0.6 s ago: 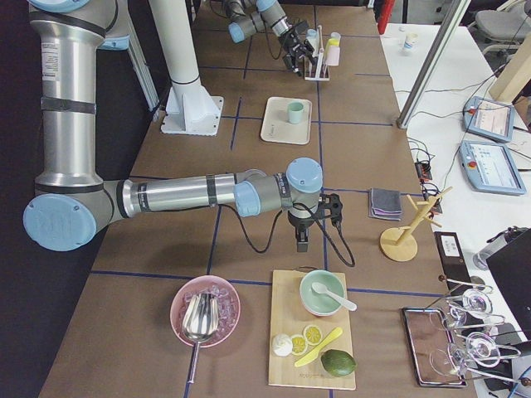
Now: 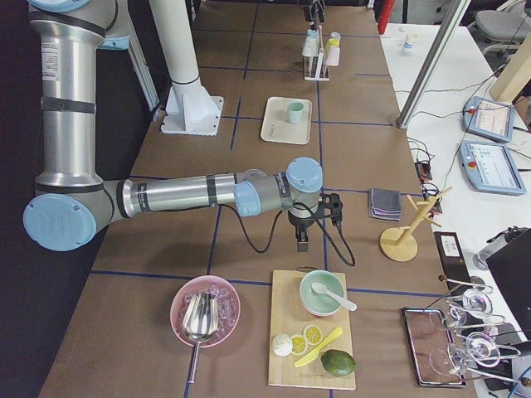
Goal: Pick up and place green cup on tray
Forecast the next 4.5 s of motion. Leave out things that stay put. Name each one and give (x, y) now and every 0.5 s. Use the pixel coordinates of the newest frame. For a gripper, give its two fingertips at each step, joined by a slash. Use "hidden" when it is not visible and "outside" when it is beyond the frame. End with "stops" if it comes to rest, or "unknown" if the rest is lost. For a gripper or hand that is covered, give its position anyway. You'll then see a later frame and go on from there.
robot's left gripper: (323, 23)/(315, 31) outside/(313, 2) outside outside outside stops
robot's right gripper: (300, 221)/(301, 247) (301, 222)/(302, 248) (303, 222)/(304, 249) (304, 221)/(305, 248) (304, 220)/(304, 248) (303, 220)/(303, 248) (302, 238)/(301, 267) (300, 249)/(298, 280) (302, 248)/(300, 278) (303, 246)/(302, 276)

